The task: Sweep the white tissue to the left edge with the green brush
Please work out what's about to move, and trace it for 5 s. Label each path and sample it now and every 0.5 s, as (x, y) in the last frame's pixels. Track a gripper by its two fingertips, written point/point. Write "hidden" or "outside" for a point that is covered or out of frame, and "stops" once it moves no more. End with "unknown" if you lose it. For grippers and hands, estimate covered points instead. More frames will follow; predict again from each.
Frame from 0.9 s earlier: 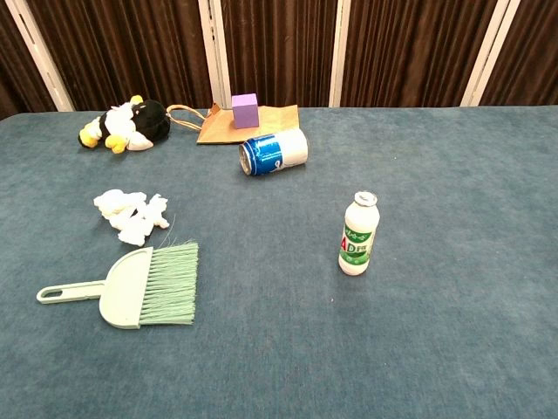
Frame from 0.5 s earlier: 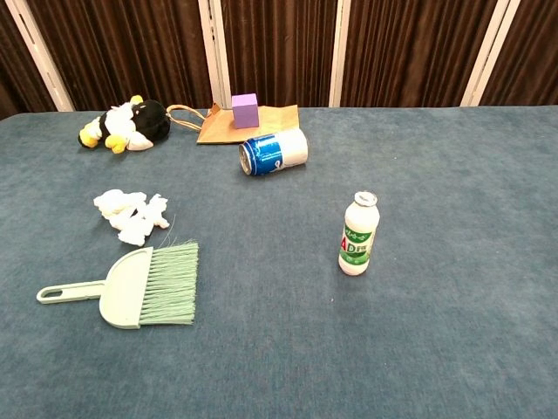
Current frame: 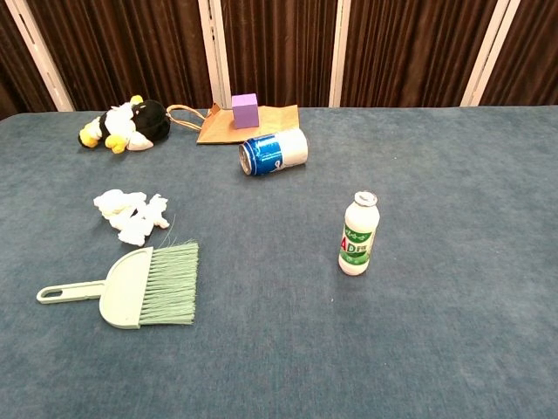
green hand brush: (138, 287) (138, 287) (137, 287) (135, 288) (139, 283) (170, 221) (165, 204) (63, 186) (43, 169) (100, 215) (35, 206)
crumpled white tissue: (132, 215) (132, 215) (132, 215) (132, 215) (132, 215) (132, 215) (131, 215) (91, 210) (63, 207) (61, 207) (47, 203)
orange-tipped gripper: outside (19, 245)/(15, 274) (88, 278)/(74, 303) (83, 281)/(71, 300) (81, 268)/(71, 283) (113, 190)/(103, 203) (112, 170)/(102, 182) outside (5, 140)/(0, 154) (59, 183)/(49, 196) outside

